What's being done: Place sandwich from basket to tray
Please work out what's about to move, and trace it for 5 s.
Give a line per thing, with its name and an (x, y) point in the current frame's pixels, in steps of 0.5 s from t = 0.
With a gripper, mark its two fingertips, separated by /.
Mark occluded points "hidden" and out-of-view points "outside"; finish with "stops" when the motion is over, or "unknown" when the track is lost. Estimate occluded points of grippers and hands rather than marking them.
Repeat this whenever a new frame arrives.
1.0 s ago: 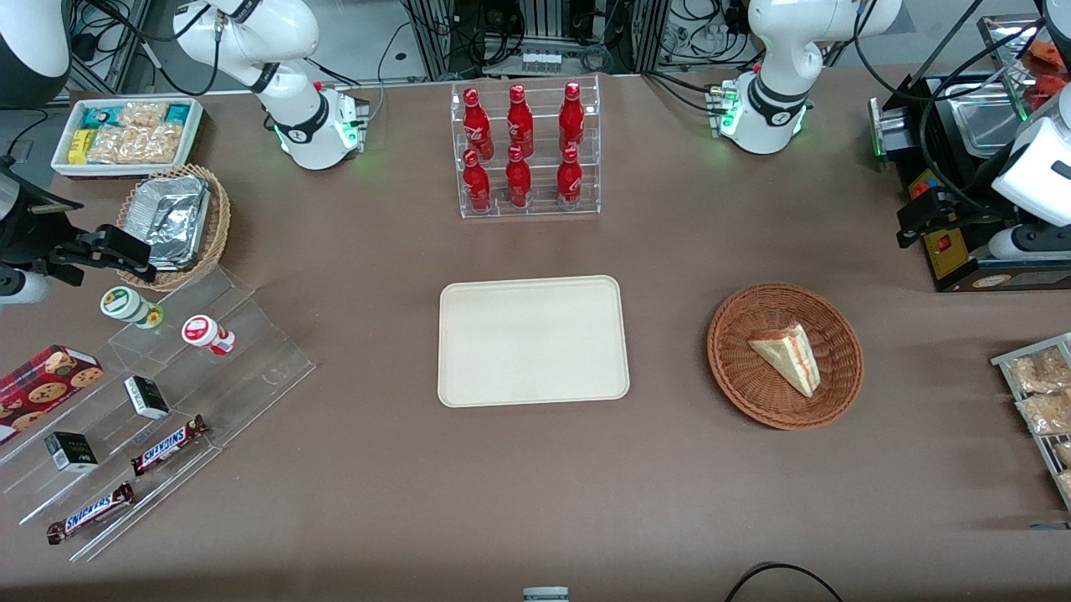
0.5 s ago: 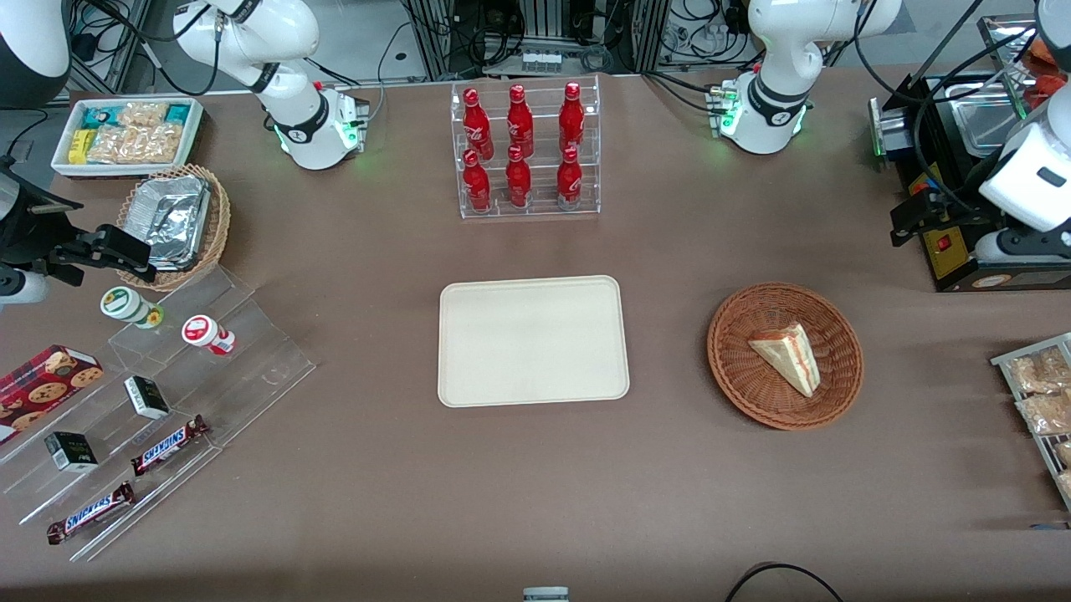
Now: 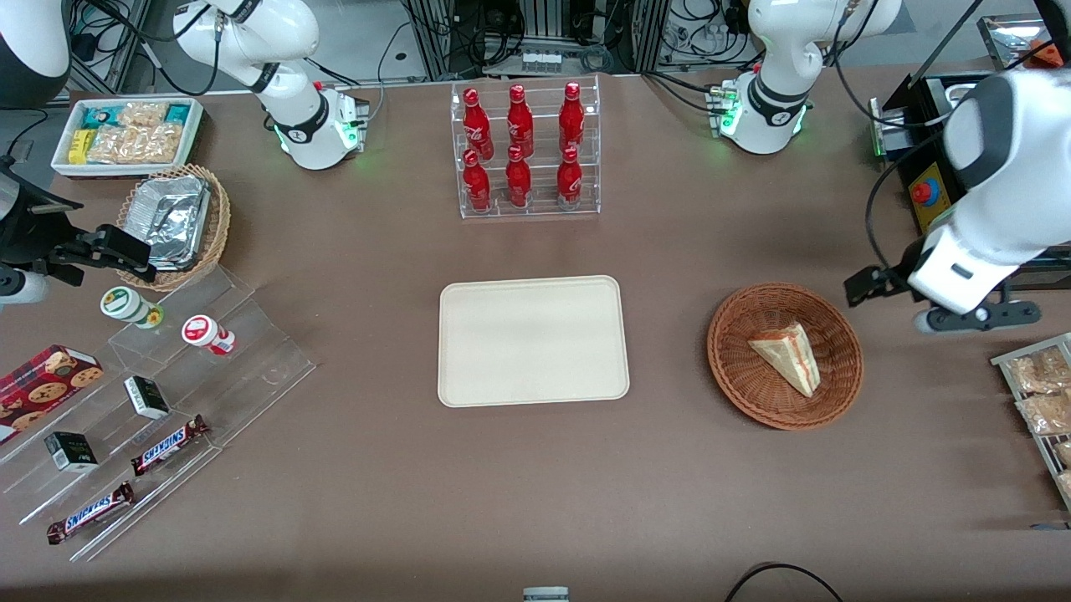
triangular sandwich: (790, 356) (790, 356) (790, 356) (790, 356) (775, 354) (757, 352) (740, 350) (655, 344) (567, 339) (543, 337) (541, 336)
gripper: (852, 301)/(911, 295) (812, 336)/(854, 314) (782, 344)/(819, 321) (773, 353)/(808, 331) (781, 353)/(795, 344) (801, 348)/(809, 343) (742, 332)/(753, 329) (615, 317)/(625, 316) (546, 316)/(555, 316) (535, 317)/(544, 317) (536, 318)/(543, 319)

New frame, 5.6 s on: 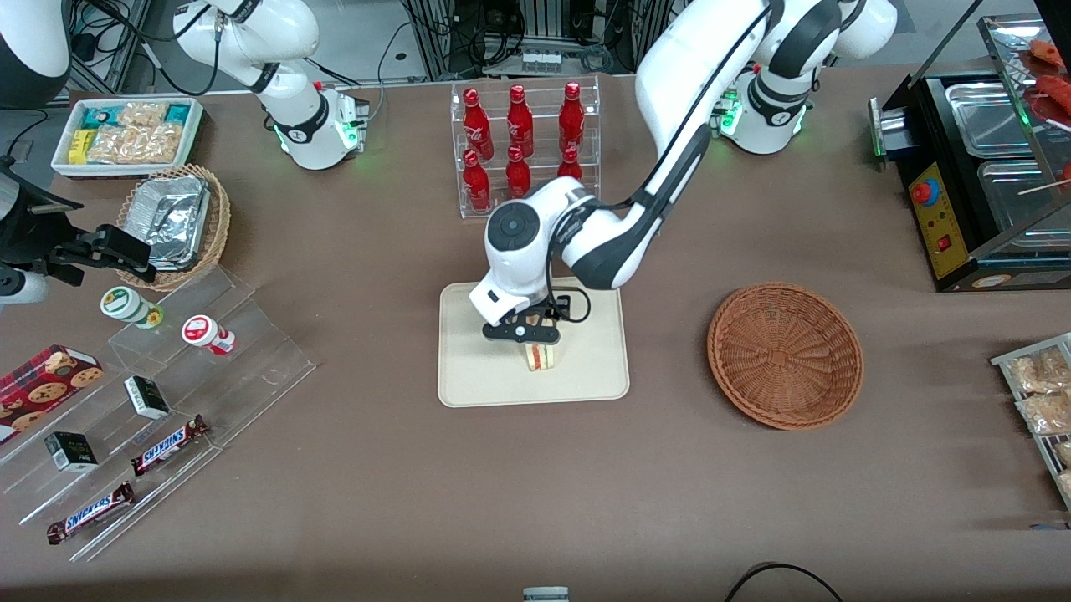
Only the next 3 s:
gripper: (513, 319)/(553, 321) (566, 322)/(620, 317) (723, 330)/(786, 324) (842, 296)/(909, 295) (872, 260)/(939, 261) (878, 261)/(946, 263) (887, 260)/(957, 261)

